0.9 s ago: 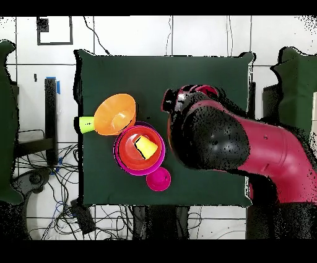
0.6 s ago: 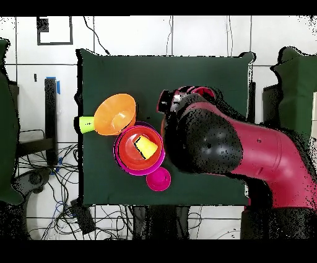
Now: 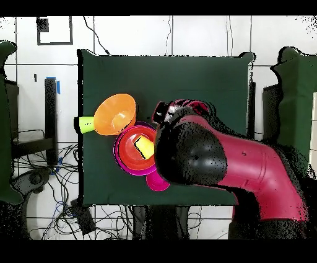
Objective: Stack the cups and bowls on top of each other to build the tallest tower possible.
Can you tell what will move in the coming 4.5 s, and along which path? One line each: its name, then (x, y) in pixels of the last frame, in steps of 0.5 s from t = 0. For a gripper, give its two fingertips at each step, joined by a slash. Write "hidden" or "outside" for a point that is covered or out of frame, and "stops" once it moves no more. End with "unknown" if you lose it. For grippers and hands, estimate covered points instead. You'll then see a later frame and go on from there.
gripper: (180, 107)/(180, 107) (180, 111)/(180, 111) (183, 112)/(183, 112) (186, 113)/(186, 113) (185, 113)/(185, 113) (183, 114)/(183, 114) (179, 116)/(179, 116) (176, 118)/(176, 118) (167, 121)/(167, 121) (147, 125)/(147, 125)

